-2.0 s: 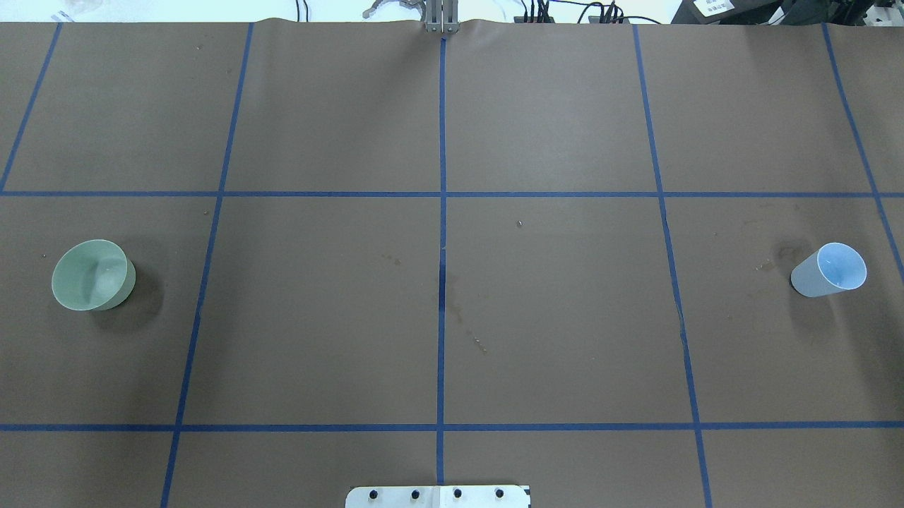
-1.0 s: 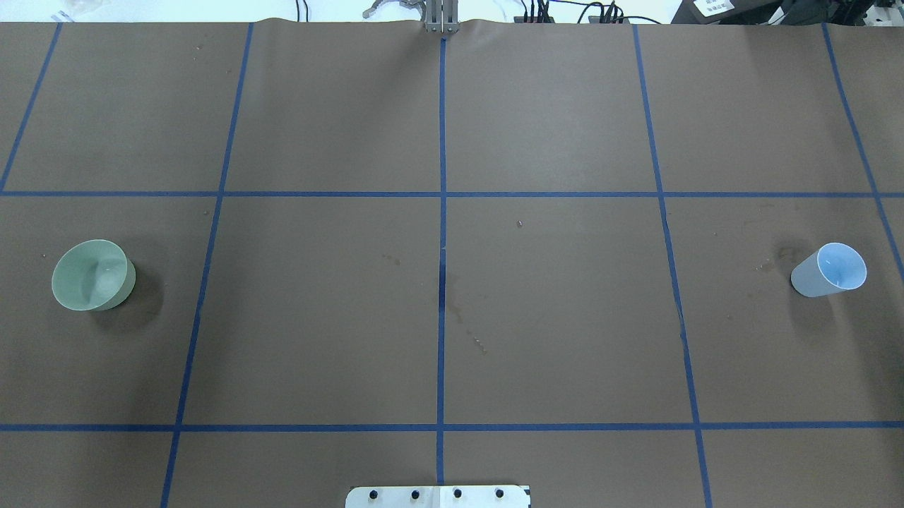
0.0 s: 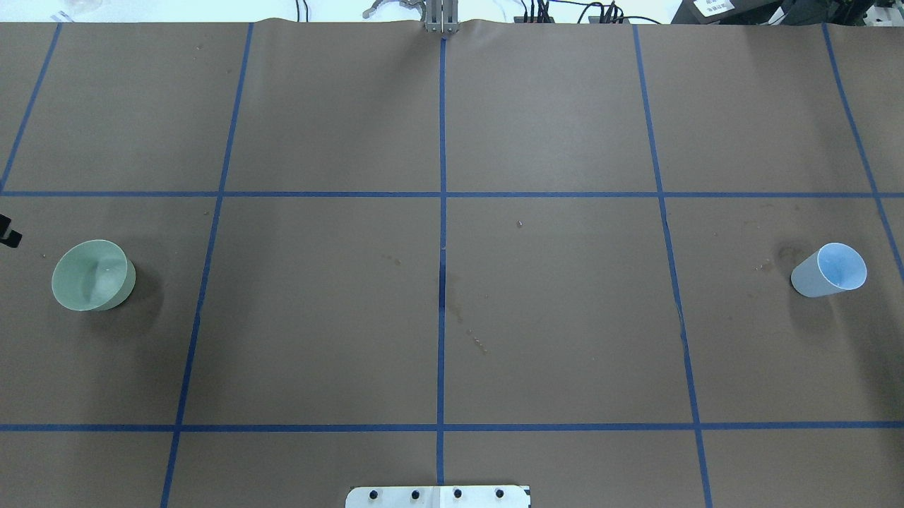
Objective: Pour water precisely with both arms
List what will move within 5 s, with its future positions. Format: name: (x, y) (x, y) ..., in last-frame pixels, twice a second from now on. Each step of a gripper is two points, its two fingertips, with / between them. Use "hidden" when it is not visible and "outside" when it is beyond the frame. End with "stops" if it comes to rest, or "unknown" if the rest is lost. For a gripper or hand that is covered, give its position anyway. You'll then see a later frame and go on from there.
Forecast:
pale green bowl: (93, 275) (93, 275) (94, 275) (96, 275) (135, 253) (200, 207) (269, 180) (340, 196) (412, 245) (443, 268) (445, 273)
robot's left gripper: outside/(13, 241) (24, 257)/(74, 262) (41, 273)/(85, 277) (68, 276)/(76, 276) (95, 265)/(96, 265) (171, 209)/(173, 209) (267, 185)/(269, 185) (351, 212)/(353, 211) (399, 264)/(400, 263) (413, 281)/(417, 280) (391, 264)/(428, 260)

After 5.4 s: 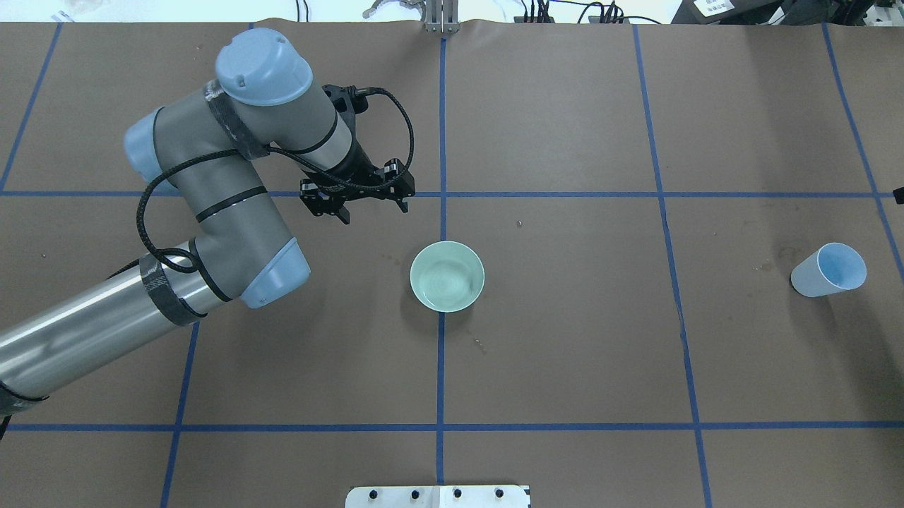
robot's left gripper: (351, 219)/(404, 209) (339, 203)/(392, 192) (326, 182)/(380, 169) (327, 177)/(381, 162) stops
robot's right gripper: (897, 200)/outside (897, 259)/outside (880, 296)/outside (883, 309)/outside (872, 308)/(899, 278) (848, 309)/(876, 278) (842, 299)/(873, 270) (828, 301)/(859, 273) (815, 296)/(846, 268) (812, 291)/(843, 263) (808, 288)/(838, 258)

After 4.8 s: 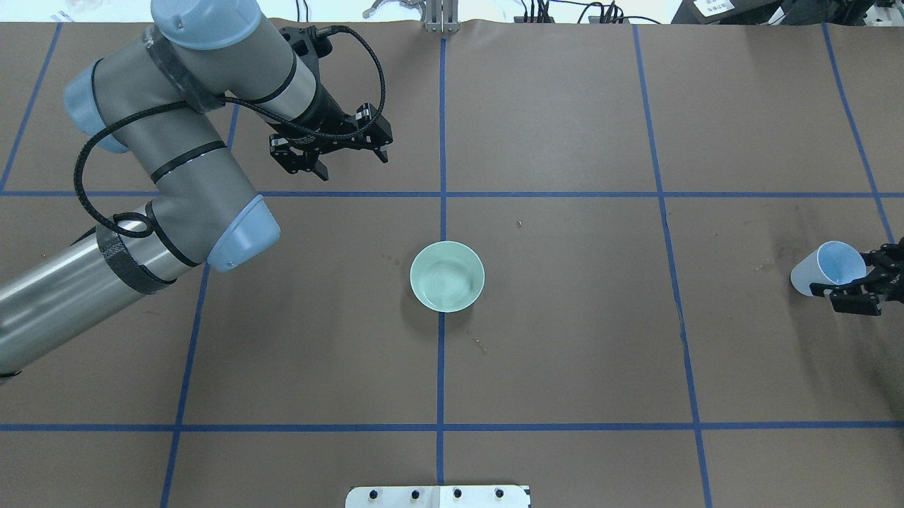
light blue cup: (829, 268) (829, 269) (829, 270) (829, 270) (824, 269) (792, 246) (746, 212) (644, 182) (560, 204) (496, 252) hidden
robot's left gripper: (329, 174)/(383, 159) (328, 173)/(383, 157) (324, 171)/(380, 155) (324, 169)/(380, 153) (321, 167)/(378, 150) (320, 164)/(378, 146) (290, 137)/(349, 121) (172, 112)/(229, 106) (105, 99)/(161, 98) (76, 95)/(131, 98) (73, 96)/(128, 100)
robot's right gripper: (810, 288)/(841, 259) (805, 289)/(835, 259) (809, 290)/(839, 259) (803, 289)/(833, 258) (800, 291)/(827, 260) (788, 280)/(809, 255) (733, 239)/(756, 215) (619, 190)/(648, 166) (515, 241)/(546, 214) (491, 288)/(519, 257) (485, 298)/(510, 263)

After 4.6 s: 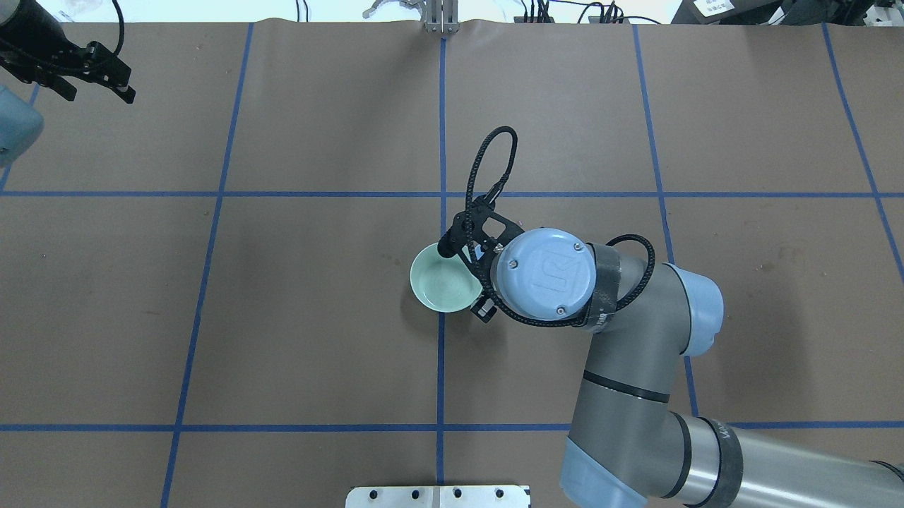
light blue cup: (489, 261) hidden hidden hidden hidden hidden hidden hidden (557, 234) (681, 212) (779, 219)
robot's left gripper: (74, 95)/(130, 98) (72, 97)/(127, 100) (69, 102)/(123, 106) (67, 104)/(121, 108) (64, 108)/(119, 111) (62, 110)/(117, 113) (62, 109)/(117, 113) (65, 105)/(120, 109) (67, 102)/(122, 106) stops
robot's right gripper: (490, 292)/(517, 260) (483, 300)/(508, 264) (479, 301)/(500, 264) (473, 297)/(492, 259) (479, 297)/(495, 258) (483, 293)/(495, 252) (477, 293)/(494, 254) (478, 293)/(507, 262) (533, 261)/(569, 237) (659, 228)/(693, 212) (758, 234)/(788, 222)

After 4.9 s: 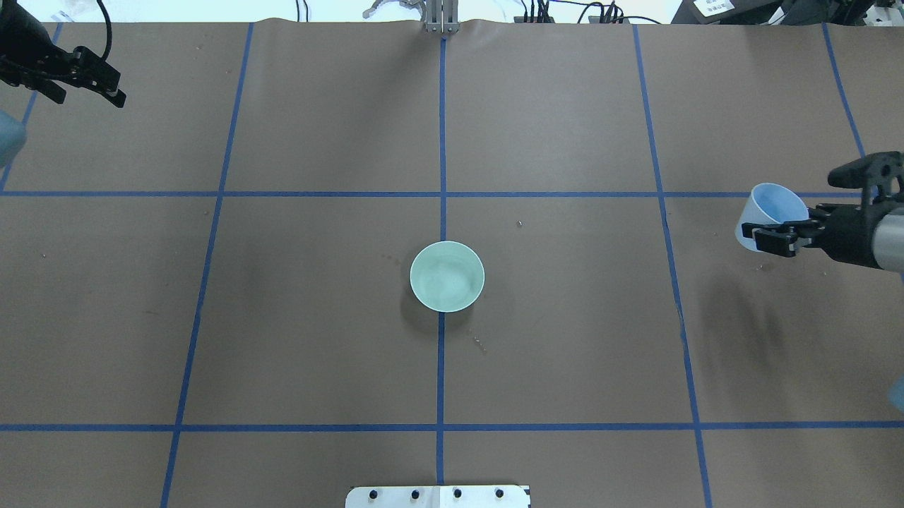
light blue cup: (771, 216) (807, 229) (839, 239) stops
robot's left gripper: (64, 98)/(120, 102) (64, 97)/(120, 102) (62, 99)/(118, 104) (61, 102)/(117, 106) (61, 103)/(117, 107) (61, 102)/(117, 107) (61, 102)/(117, 106) (61, 101)/(117, 105) (83, 109)/(140, 108) (213, 167)/(269, 163) (338, 258)/(392, 256)
robot's right gripper: (741, 229)/(772, 216) (793, 251)/(821, 241) (813, 249)/(841, 237) (807, 244)/(836, 231) (805, 244)/(834, 230) (805, 245)/(835, 232) (814, 254)/(853, 236) (839, 269)/(878, 250) (881, 294)/outside outside outside

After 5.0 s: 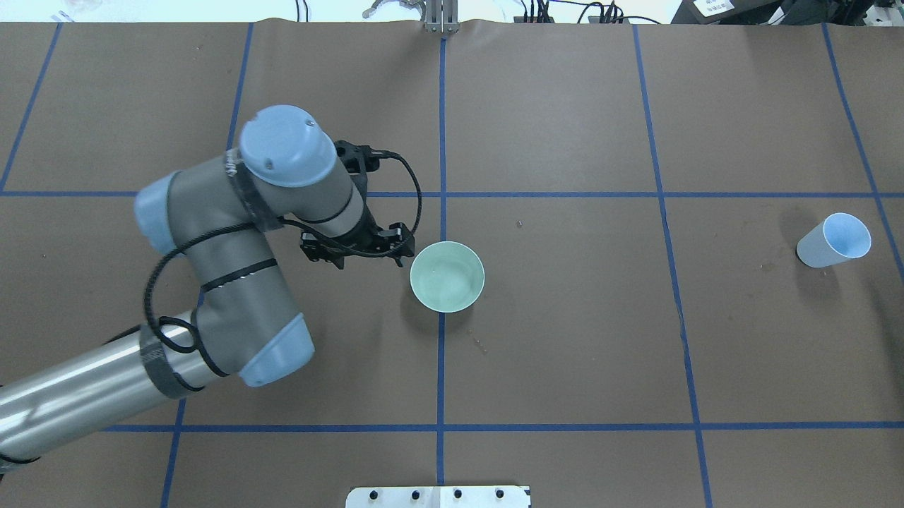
pale green bowl: (446, 277) (446, 277) (446, 277) (437, 262) (400, 237) (267, 246) (128, 273) (81, 280) stops
robot's left gripper: (342, 260)/(396, 258) (385, 277)/(435, 276) (397, 281)/(424, 280) (409, 279)/(411, 279) (368, 238)/(368, 238) (202, 238)/(203, 238) (75, 263)/(76, 264) (46, 277)/(47, 278) (41, 276)/(42, 276) (31, 270)/(49, 273) outside
robot's right gripper: outside outside outside outside outside (894, 142)/outside (873, 153)/outside (872, 152)/outside (872, 152)/outside (874, 151)/outside (882, 153)/outside

